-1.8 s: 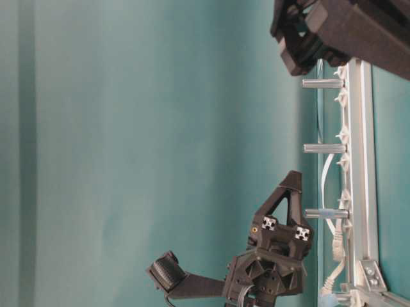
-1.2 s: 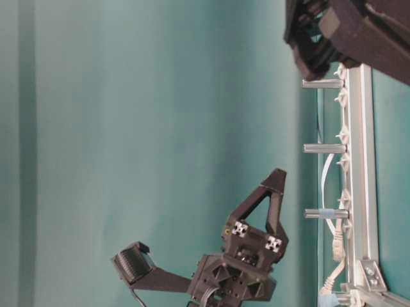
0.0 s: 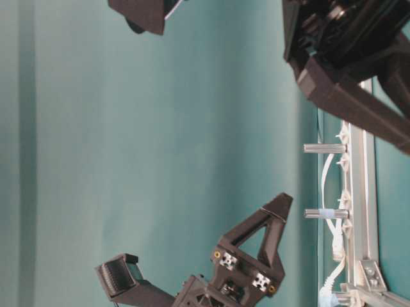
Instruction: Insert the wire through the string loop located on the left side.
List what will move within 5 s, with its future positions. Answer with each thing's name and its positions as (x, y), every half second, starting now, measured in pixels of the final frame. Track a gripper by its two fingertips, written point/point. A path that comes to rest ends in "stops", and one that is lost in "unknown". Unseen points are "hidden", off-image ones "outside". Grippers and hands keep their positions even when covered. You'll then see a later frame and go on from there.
left gripper: (289, 196)/(286, 194) (297, 227)/(293, 224) (295, 260)/(285, 257) outside outside outside outside outside outside outside outside

